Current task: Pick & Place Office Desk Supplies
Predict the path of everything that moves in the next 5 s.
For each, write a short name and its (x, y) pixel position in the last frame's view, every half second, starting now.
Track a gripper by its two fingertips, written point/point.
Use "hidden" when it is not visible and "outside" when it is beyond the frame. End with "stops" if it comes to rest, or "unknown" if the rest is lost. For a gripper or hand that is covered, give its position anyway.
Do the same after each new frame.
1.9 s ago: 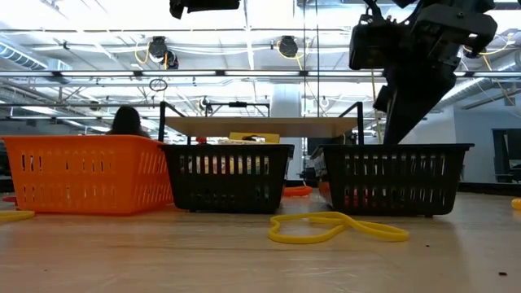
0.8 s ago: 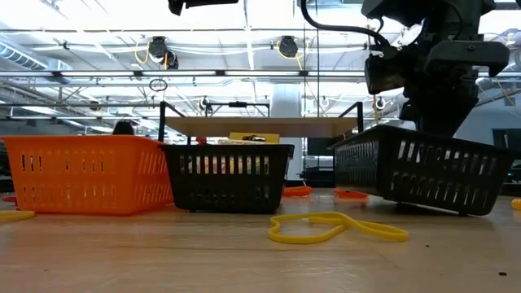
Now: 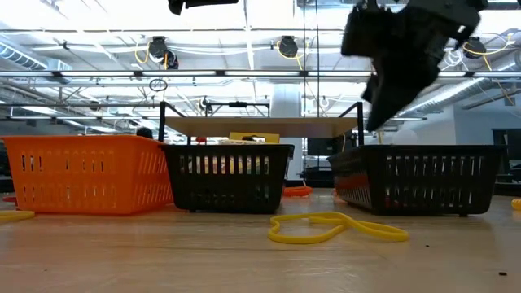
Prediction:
yellow rubber band: (13, 216) (13, 216) (13, 216) (13, 216) (13, 216) (13, 216) (13, 216) (13, 216) (13, 216) (13, 216) (13, 203)
robot's left gripper: outside (241, 7)/(245, 1) (240, 21)/(245, 17) (232, 26)/(235, 22) outside outside outside outside outside outside outside
robot's right gripper: (367, 130)/(367, 130) (342, 120)/(342, 121) (327, 129)/(330, 135) (315, 80)/(311, 91) (358, 29)/(349, 39) outside outside outside outside outside outside

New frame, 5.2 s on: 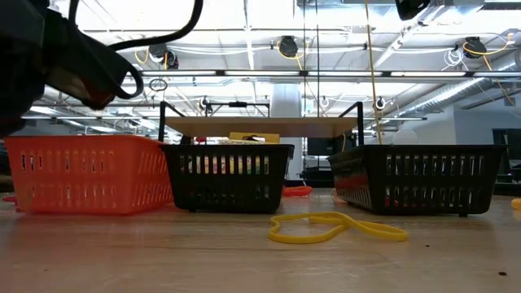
yellow rubber band: (13, 195) (20, 196) (12, 212) (18, 216) (122, 60) (235, 41) (345, 47) (337, 30) (321, 10) (316, 5) hidden
robot's left gripper: outside outside outside outside (164, 4)/(164, 4) outside outside outside outside outside outside

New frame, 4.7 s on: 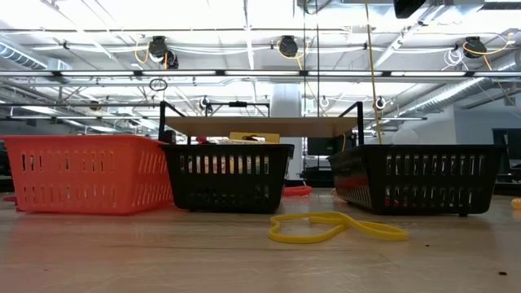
yellow rubber band: (314, 4) hidden hidden (364, 20) (371, 32) (372, 47) (396, 110) (415, 179) (415, 199) stops
robot's left gripper: outside outside outside outside outside outside outside outside outside (286, 14)/(286, 13) (101, 23)/(99, 21)
robot's right gripper: outside outside outside outside outside (380, 1)/(380, 1) outside/(383, 1) outside/(386, 1) outside/(385, 0) (383, 13)/(377, 20) outside

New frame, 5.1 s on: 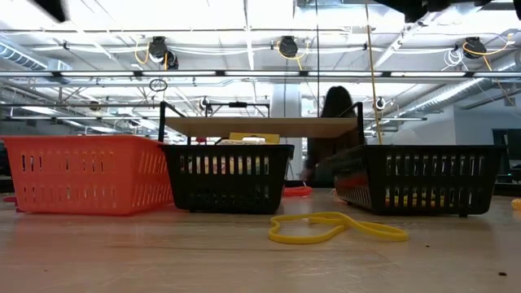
robot's left gripper: (64, 23)/(62, 20) outside outside (15, 168)/outside (16, 178)/outside (36, 178)/(9, 179) (31, 179)/(3, 179) (34, 178)/(8, 176) (22, 191)/outside (16, 213)/outside (18, 199)/(18, 199)

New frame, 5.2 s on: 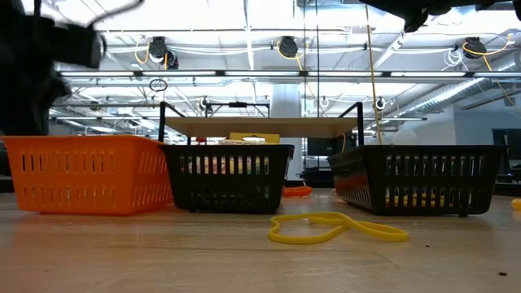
dark red rubber band: hidden (135, 31) hidden (313, 16) (315, 19) (315, 21) (310, 23) (312, 22) (319, 29) (347, 40) (380, 44)
robot's left gripper: (34, 159)/(34, 159) (144, 20)/(144, 20) outside outside outside outside outside outside outside (309, 0)/outside outside

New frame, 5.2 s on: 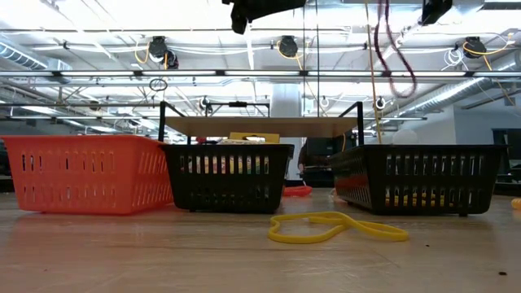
dark red rubber band: (394, 45) (390, 50) (381, 70) (369, 104) (381, 139) (392, 175) (399, 196) stops
robot's left gripper: outside (304, 2)/outside (304, 3)/outside (303, 6)/outside (303, 8)/outside (302, 10)/outside (302, 10)/outside outside outside outside outside
robot's right gripper: outside outside outside/(367, 15) (376, 32)/(371, 47) (390, 76)/(386, 92) (405, 101)/(404, 115) (393, 89)/(389, 104) outside/(358, 11) (377, 101)/(362, 110) (349, 62)/(335, 75) outside

